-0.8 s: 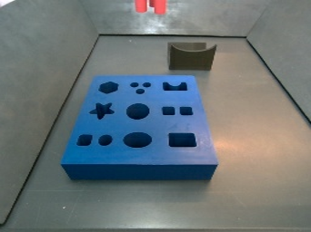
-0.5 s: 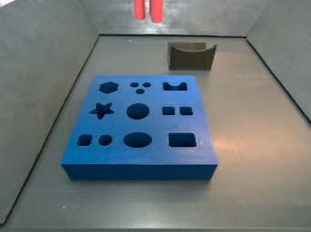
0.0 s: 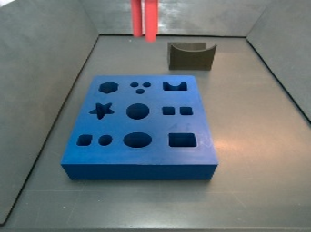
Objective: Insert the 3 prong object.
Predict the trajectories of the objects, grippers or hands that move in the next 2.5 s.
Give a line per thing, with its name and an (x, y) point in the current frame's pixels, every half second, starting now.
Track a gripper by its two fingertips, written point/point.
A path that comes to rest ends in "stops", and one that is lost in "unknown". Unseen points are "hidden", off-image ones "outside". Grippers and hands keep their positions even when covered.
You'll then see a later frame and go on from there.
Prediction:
red three-prong peg: (144, 5) (144, 24) (138, 40) (133, 55) (138, 62) (139, 68)
robot gripper: outside (128, 13)/(157, 24) (124, 34)/(148, 44) (120, 48)/(142, 61) (125, 54)/(147, 67) (128, 60)/(149, 73)

